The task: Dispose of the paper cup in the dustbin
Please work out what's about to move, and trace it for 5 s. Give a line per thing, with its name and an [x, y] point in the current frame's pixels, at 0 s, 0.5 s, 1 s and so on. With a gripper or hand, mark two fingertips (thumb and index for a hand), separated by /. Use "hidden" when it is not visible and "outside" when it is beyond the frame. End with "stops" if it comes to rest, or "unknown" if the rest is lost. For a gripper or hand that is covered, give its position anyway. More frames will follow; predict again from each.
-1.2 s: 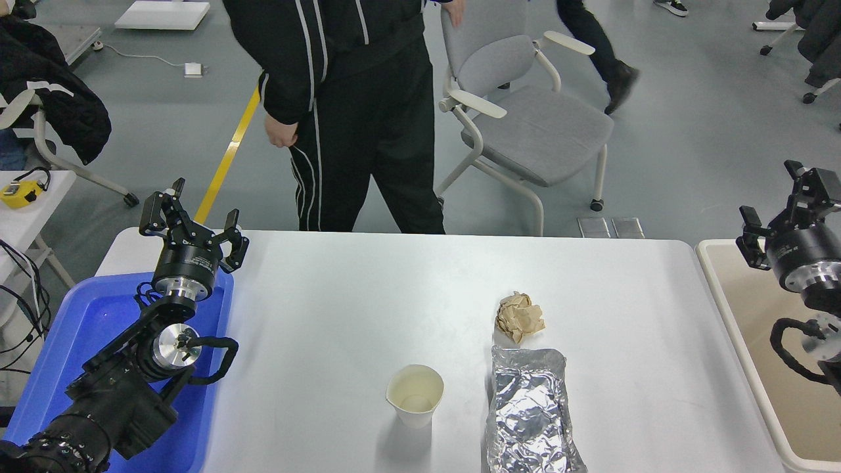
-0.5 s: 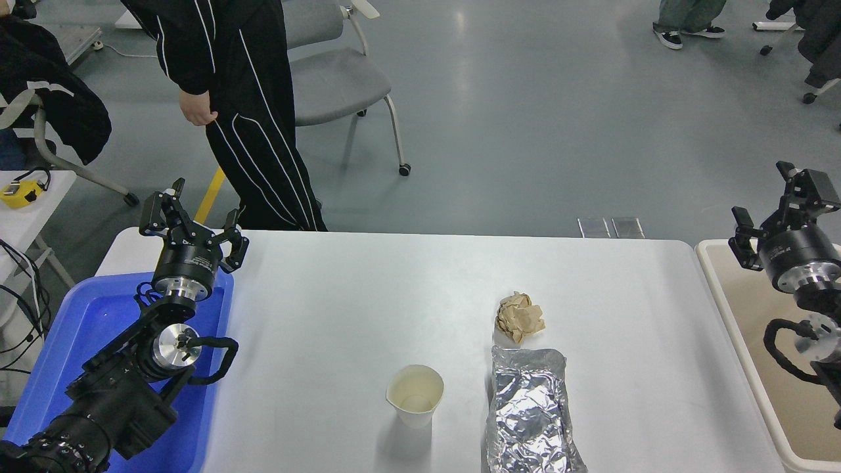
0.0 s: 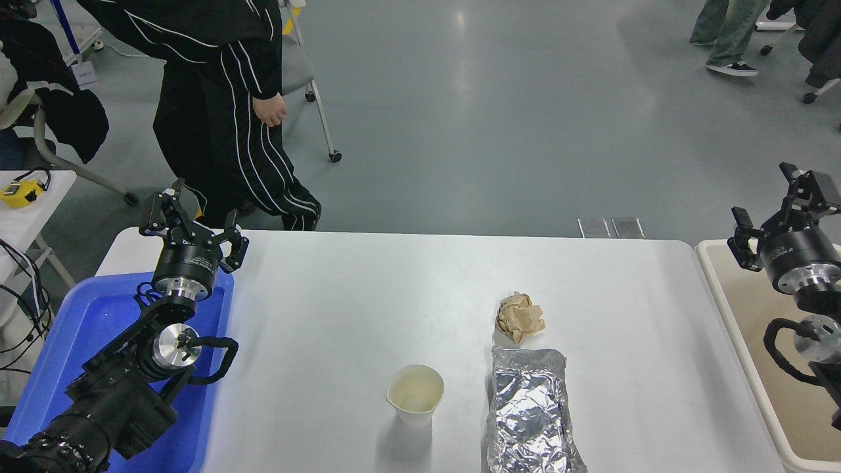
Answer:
white paper cup: [415, 395] [415, 395] [415, 395] [415, 395] [415, 395] [415, 395] [415, 395] [416, 395] [419, 392] [434, 350] [482, 188]
right gripper: [736, 209]/[783, 164] [701, 196]/[729, 151] [601, 177]/[585, 146] [436, 263]/[429, 258] [436, 346]/[428, 342] [404, 395]/[397, 388] [411, 398]/[402, 390] [425, 396]/[413, 386] [442, 390]/[427, 378] [460, 351]/[446, 337] [516, 193]/[502, 186]
human hand on the left: [285, 113]/[279, 124] [151, 32]/[147, 43] [164, 49]/[164, 61] [186, 75]/[189, 85] [189, 89]/[193, 97] [209, 74]/[210, 83] [198, 76]/[200, 87] [226, 61]/[231, 72] stops
human hand on the right: outside [291, 79]/[307, 90] [288, 77]/[302, 87] [290, 84]/[304, 95] [296, 84]/[304, 95] [246, 68]/[254, 80] [213, 73]/[217, 86] [201, 71]/[198, 84] [209, 58]/[201, 71] stops

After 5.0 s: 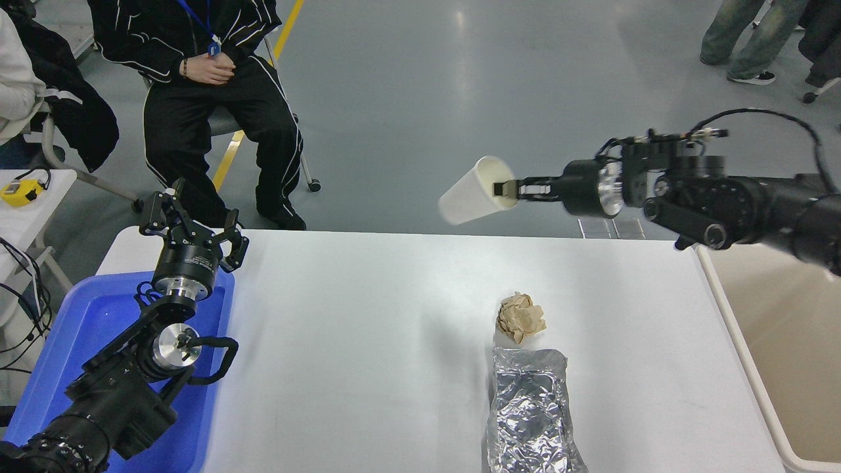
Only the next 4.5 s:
white paper cup: [477, 191] [654, 113] hidden hidden [820, 349] hidden hidden hidden hidden hidden
right gripper: [511, 194]/[497, 188] [687, 130]/[674, 121] outside outside [809, 340]/[821, 332] [803, 327]/[815, 319] outside [790, 114]/[815, 74] [724, 160]/[760, 119] [657, 207]/[703, 165]
human hand on the right: [210, 59]/[202, 72] [210, 59]/[202, 72] [210, 59]/[202, 72] [210, 59]/[202, 72] [210, 59]/[202, 72] [210, 58]/[203, 72] [210, 56]/[204, 70] [204, 74]/[201, 87] [208, 74]/[205, 89] [213, 74]/[209, 89]

